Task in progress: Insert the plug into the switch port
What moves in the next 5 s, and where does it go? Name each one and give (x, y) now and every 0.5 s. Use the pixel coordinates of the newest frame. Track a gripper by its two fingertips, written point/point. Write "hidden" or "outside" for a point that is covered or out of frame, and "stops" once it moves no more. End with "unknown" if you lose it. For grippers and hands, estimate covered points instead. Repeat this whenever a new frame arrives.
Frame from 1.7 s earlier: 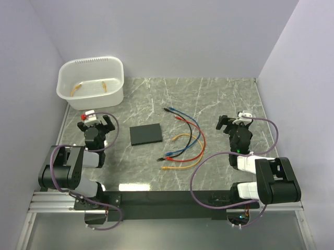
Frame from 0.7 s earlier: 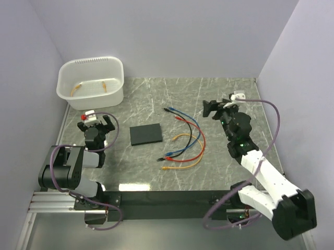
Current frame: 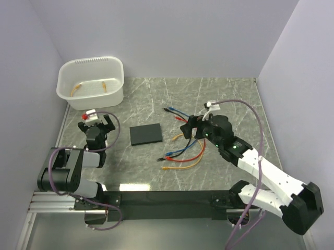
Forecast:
red cable: (191, 143) (191, 143) (191, 143) (191, 143) (191, 143) (192, 146) (193, 149) (192, 150) (189, 149) (189, 140) (190, 137)
robot's left gripper: (91, 121)/(108, 116) (99, 111)/(114, 103) (108, 116)/(122, 109) (110, 120)/(124, 114) (110, 120)/(124, 114) (111, 119)/(125, 113) (115, 121)/(128, 116) (121, 117)/(134, 112) (132, 113)/(145, 110) (138, 113)/(150, 111) (127, 122)/(140, 116)
robot's right gripper: (181, 127)/(195, 125) (166, 146)/(179, 140) (167, 157)/(174, 153) (168, 160)/(174, 157) (166, 163)/(173, 159) (168, 163)/(170, 161) (167, 158)/(168, 157) (164, 158)/(164, 158) (156, 153)/(156, 152) (169, 138)/(170, 137) (165, 134)/(165, 133)

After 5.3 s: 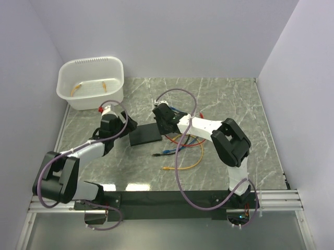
black network switch: (145, 134) (131, 137) (129, 137) (129, 137) (129, 138) (130, 138) (130, 138) (130, 139) (132, 141) stops
red cable: (188, 135) (175, 132) (186, 132) (177, 144) (180, 146) (181, 148) (182, 150) (181, 151) (177, 153) (170, 153) (166, 153)
robot's left gripper: (123, 129)/(136, 123) (121, 139)/(132, 131) (117, 131)/(129, 123) (114, 128)/(123, 119) (117, 133)/(125, 125) (112, 134)/(122, 125) (110, 128)/(120, 118) (114, 136)/(123, 126) (115, 138)/(125, 129) (121, 136)/(131, 128) (124, 135)/(133, 128)
robot's right gripper: (162, 132)/(163, 131) (145, 132)/(146, 131) (162, 128)/(163, 128) (149, 145)/(150, 145) (149, 149)/(150, 148) (153, 148)/(154, 148) (157, 151)/(157, 150) (156, 155)/(156, 154) (150, 158)/(151, 157) (140, 160)/(141, 159) (139, 161)/(140, 160)

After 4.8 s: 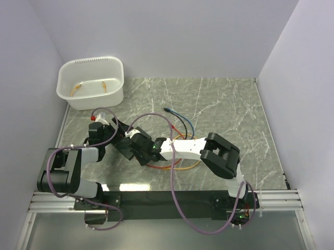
robot's right gripper: (140, 161)/(141, 161) (139, 160)/(140, 159) (139, 159)/(139, 159) (137, 160)/(137, 160) (138, 161)/(138, 160) (138, 159)/(139, 158) (137, 159)/(137, 158) (136, 159)/(137, 158) (137, 158)/(137, 158) (138, 156)/(138, 156) (138, 154)/(139, 154)

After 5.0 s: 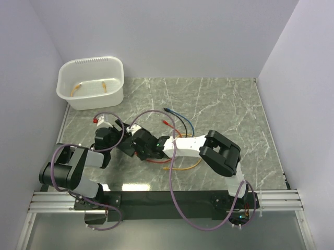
black network switch: (134, 140) (133, 139) (132, 138) (131, 137) (131, 137) (131, 137) (130, 138) (124, 145) stops
red cable: (163, 148) (163, 146) (162, 145) (161, 145) (161, 145) (161, 145) (161, 145) (155, 149) stops
robot's left gripper: (125, 133)/(135, 127) (124, 132)/(134, 126) (131, 134)/(140, 127) (128, 135)/(138, 128) (114, 132)/(126, 123) (107, 136)/(119, 127) (108, 135)/(120, 126) (104, 136)/(116, 127) (102, 140)/(114, 130) (105, 140)/(117, 130) (105, 140)/(117, 131)
robot's right gripper: (138, 154)/(139, 154) (139, 152)/(139, 152) (135, 151)/(135, 151) (132, 149)/(135, 147) (132, 137)/(139, 133) (142, 116)/(149, 115) (132, 127)/(138, 127) (124, 132)/(134, 130) (146, 113)/(158, 111) (164, 114)/(174, 113) (145, 150)/(153, 144)

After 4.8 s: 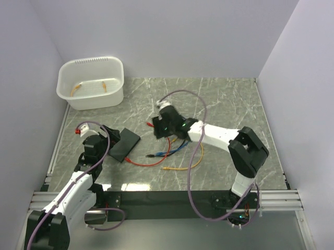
black cable: (176, 135) (176, 135) (176, 135) (175, 136) (175, 138) (176, 143) (177, 141) (173, 137) stops
robot's left gripper: (105, 140)/(117, 131) (106, 141)/(117, 132) (106, 141)/(118, 131) (106, 141)/(118, 131) (106, 141)/(118, 132) (106, 140)/(118, 131) (114, 129)/(124, 123) (131, 128)/(137, 128) (137, 130)/(143, 131) (141, 131)/(142, 131) (141, 129)/(141, 129)
robot's right gripper: (154, 134)/(163, 131) (151, 152)/(158, 146) (151, 159)/(158, 152) (151, 158)/(157, 151) (149, 155)/(152, 151) (151, 153)/(152, 153) (145, 150)/(146, 149) (145, 141)/(146, 140) (144, 137)/(144, 136) stops

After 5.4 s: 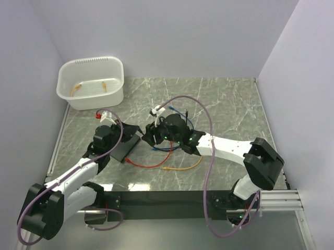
black cable: (173, 137) (172, 138) (172, 138) (172, 138) (172, 138) (172, 138) (172, 140) (170, 144) (166, 151) stops
robot's left gripper: (137, 126)/(138, 126) (138, 129)/(138, 128) (138, 128)/(139, 128) (138, 128)/(138, 128) (138, 128)/(138, 128) (138, 128)/(138, 128) (130, 130)/(135, 127) (110, 134)/(119, 126) (106, 139)/(114, 129) (110, 142)/(117, 133) (111, 142)/(117, 133)
robot's right gripper: (142, 137)/(149, 132) (142, 132)/(146, 129) (140, 132)/(143, 130) (140, 134)/(142, 132) (140, 134)/(142, 132) (140, 133)/(141, 132) (140, 135)/(141, 135) (139, 149)/(140, 149) (136, 156)/(137, 155) (135, 158)/(136, 157) (135, 160)/(135, 159)

